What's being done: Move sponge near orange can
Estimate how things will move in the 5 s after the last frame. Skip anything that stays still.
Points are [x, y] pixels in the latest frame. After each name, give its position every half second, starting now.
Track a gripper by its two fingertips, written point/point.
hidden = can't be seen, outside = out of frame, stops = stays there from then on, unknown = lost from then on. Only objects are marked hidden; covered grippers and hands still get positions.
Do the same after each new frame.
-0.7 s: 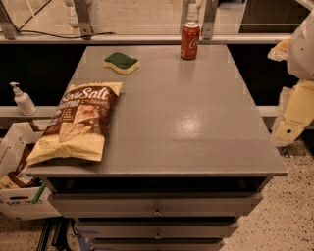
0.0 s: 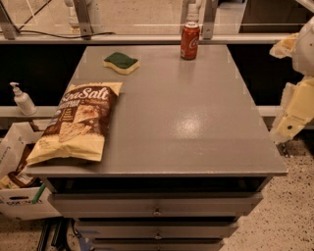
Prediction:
white robot gripper with yellow fingers: [273, 138]/[271, 52] [267, 130]/[267, 50] [260, 124]/[264, 48] [249, 114]/[261, 44] [230, 100]/[253, 41] [217, 90]/[247, 39] [212, 86]/[243, 38] [206, 81]/[239, 37] [198, 74]/[235, 33] [192, 69]/[230, 34] [187, 66]/[225, 34]

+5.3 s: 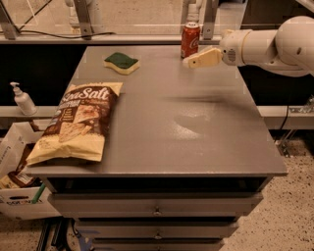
white robot gripper with yellow fingers: [184, 63]/[222, 34] [176, 64]/[211, 36] [166, 64]/[198, 37] [155, 63]/[186, 37] [144, 61]/[175, 37] [136, 59]/[169, 38] [129, 57]/[162, 39] [126, 54]/[161, 38] [123, 51]/[160, 38] [123, 49]/[162, 38] [125, 47]/[164, 37]

